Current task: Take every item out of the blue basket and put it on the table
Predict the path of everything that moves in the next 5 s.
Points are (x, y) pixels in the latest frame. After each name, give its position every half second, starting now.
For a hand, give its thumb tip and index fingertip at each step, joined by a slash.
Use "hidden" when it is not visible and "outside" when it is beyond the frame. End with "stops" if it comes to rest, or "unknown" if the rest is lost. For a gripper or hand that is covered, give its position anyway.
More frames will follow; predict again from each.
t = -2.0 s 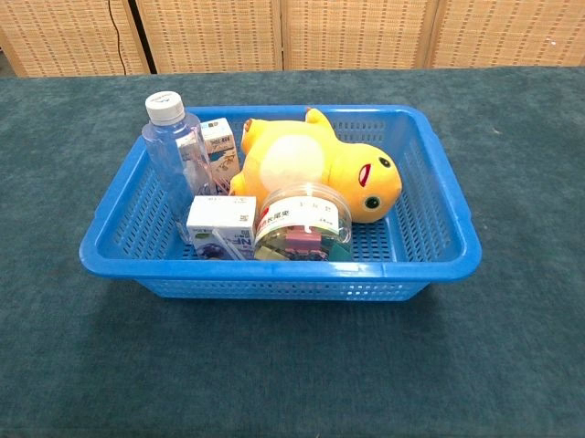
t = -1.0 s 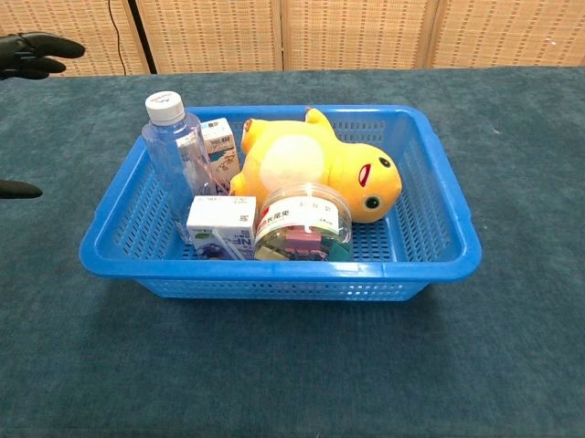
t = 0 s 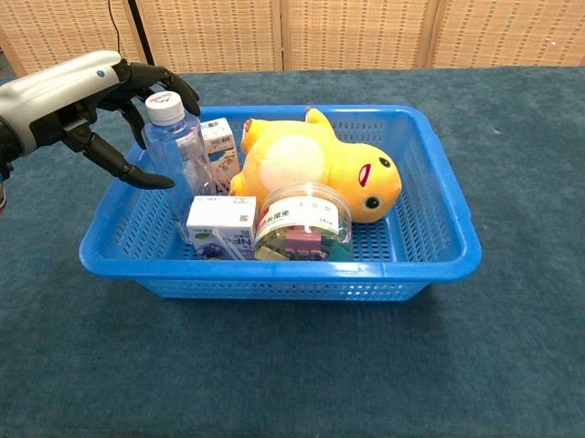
clear plastic bottle: (181, 170) (171, 129) (105, 24) (78, 52) (107, 92) stops
white and blue milk carton: (210, 165) (208, 162) (209, 165) (210, 164) (210, 164) (210, 164) (210, 164) (210, 164) (211, 167) (207, 145) (139, 78)
left robot hand: (174, 183)/(198, 112) (169, 135)/(178, 77) (78, 0)/(87, 0) (71, 42)/(66, 0) (112, 75)/(99, 0) (122, 154)/(173, 33) (189, 194)/(231, 88) (195, 198)/(233, 113) (205, 176)/(230, 121) (204, 142)/(222, 96) (128, 64)/(144, 31)

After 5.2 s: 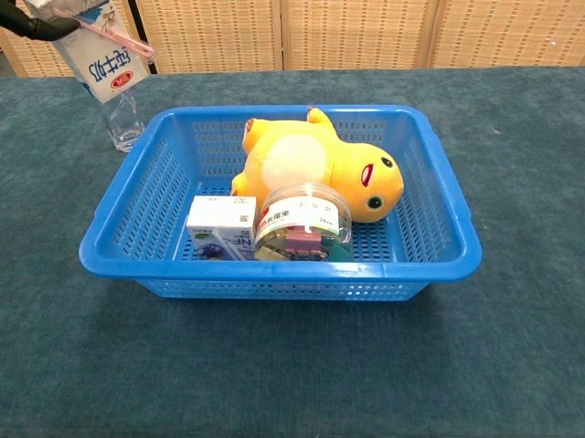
clear plastic bottle: (110, 91) (110, 91) (110, 91) (110, 91) (110, 91) (110, 91) (110, 91) (110, 91) (110, 91) (110, 91) (121, 87)
white and blue milk carton: (95, 44) (90, 104) (117, 140) (117, 140) (117, 140) (117, 140) (117, 140) hidden (117, 140) stops
yellow plush toy: (316, 169) (316, 169) (316, 169) (316, 169) (316, 169) (317, 169) (315, 165) (298, 122) (147, 27) (27, 17) (29, 88)
left robot hand: (80, 24)/(95, 0) (83, 93)/(93, 39) (113, 129)/(125, 21) (167, 151)/(205, 31) (234, 193)/(311, 85) (250, 198)/(336, 109) (253, 204)/(339, 130) (259, 154)/(310, 83) outside outside (10, 33)/(14, 0)

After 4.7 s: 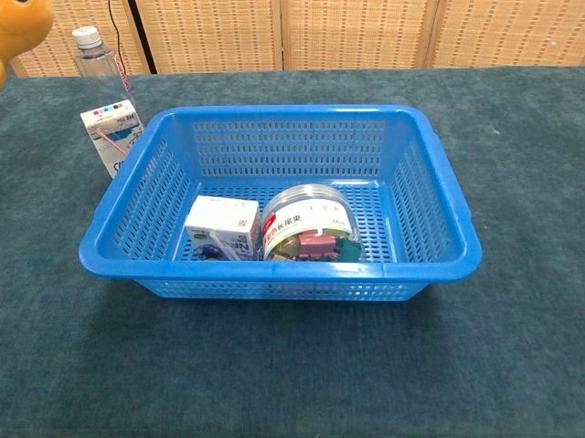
clear plastic bottle: (110, 91) (122, 87) (112, 92) stops
yellow plush toy: (5, 27) (37, 111) (37, 126) stops
white and purple juice carton: (225, 235) (225, 235) (225, 235) (225, 235) (225, 235) (218, 222) (177, 133) (27, 78) (1, 140) (4, 192) (5, 214)
clear jar of binder clips: (311, 231) (311, 231) (311, 231) (311, 231) (311, 231) (308, 221) (313, 212) (304, 235) (304, 229) stops
left robot hand: outside (19, 49)/(24, 0) (74, 134)/(93, 20) (158, 236)/(236, 118) (206, 259)/(290, 155) (233, 240)/(249, 195) (198, 144)/(190, 111) (37, 73)/(36, 39) outside (51, 156)/(118, 7) (131, 195)/(214, 63)

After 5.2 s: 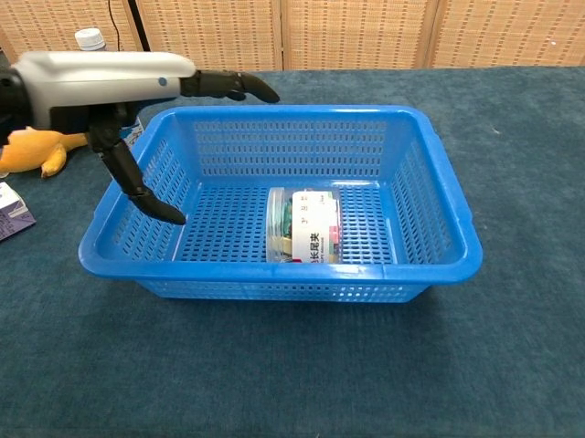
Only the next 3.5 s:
clear jar of binder clips: (304, 230) (304, 230) (305, 228) (301, 202) (239, 110) (80, 106) (53, 173) (70, 192)
left robot hand: (185, 221)/(278, 99) (263, 253)/(348, 144) (293, 260)/(360, 166) (293, 241)/(342, 167) (231, 156)/(285, 66) (70, 155)/(126, 57) (40, 216)/(90, 130) outside

